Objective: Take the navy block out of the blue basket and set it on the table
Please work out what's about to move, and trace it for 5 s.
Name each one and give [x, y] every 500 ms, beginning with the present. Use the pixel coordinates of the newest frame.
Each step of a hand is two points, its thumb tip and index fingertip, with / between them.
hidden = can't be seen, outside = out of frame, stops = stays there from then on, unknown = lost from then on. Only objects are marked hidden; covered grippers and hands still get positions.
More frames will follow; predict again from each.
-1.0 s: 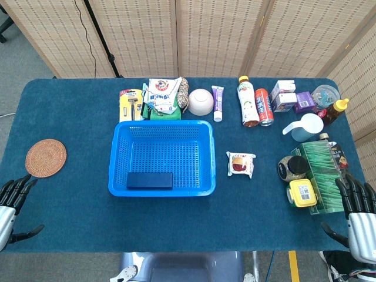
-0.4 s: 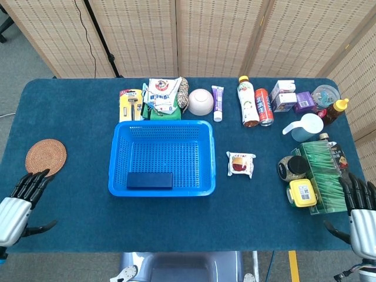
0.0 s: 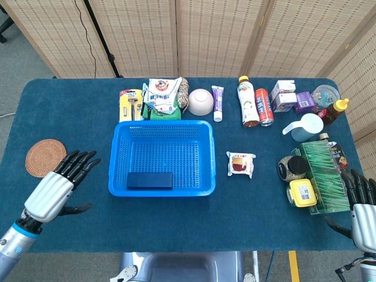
navy block: [150, 180] [150, 180] [150, 180] [150, 180] [150, 180] [150, 180] [152, 176] [154, 173] stops
left robot hand: [92, 205]/[100, 160] [123, 192]/[141, 148] [145, 184]/[166, 144] [155, 183]/[175, 145] [160, 184]/[178, 146] [161, 182]/[178, 144] [162, 175]/[180, 139] [164, 169]/[182, 133] [156, 178]/[174, 141] [154, 184]/[171, 147] [155, 185]/[170, 151]
right robot hand: [326, 218]/[342, 173] [326, 214]/[341, 170] [327, 211]/[342, 168] [327, 211]/[341, 167] [327, 210]/[341, 167] [327, 210]/[341, 167] [326, 211]/[339, 167] [325, 212]/[338, 167] [324, 214]/[337, 168] stops

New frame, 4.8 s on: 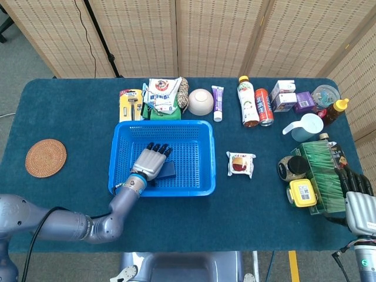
navy block: [154, 172] [154, 169] [155, 167] [159, 162] [151, 150] [120, 138] [87, 145] [90, 152] [95, 153] stops
left robot hand: [155, 186]/[172, 149] [154, 183]/[168, 153] [154, 181]/[167, 153] [157, 177]/[170, 148] [147, 166]/[161, 132] [116, 153]/[126, 117] [88, 157]/[91, 124] [93, 161]/[91, 133] [99, 161]/[98, 133] [95, 160]/[92, 127] [86, 159]/[79, 122]
right robot hand: [324, 214]/[335, 169] [323, 214]/[335, 169] [322, 214]/[334, 169] [322, 214]/[333, 169] [322, 215]/[333, 169] [319, 216]/[331, 170] [316, 216]/[327, 172] stops

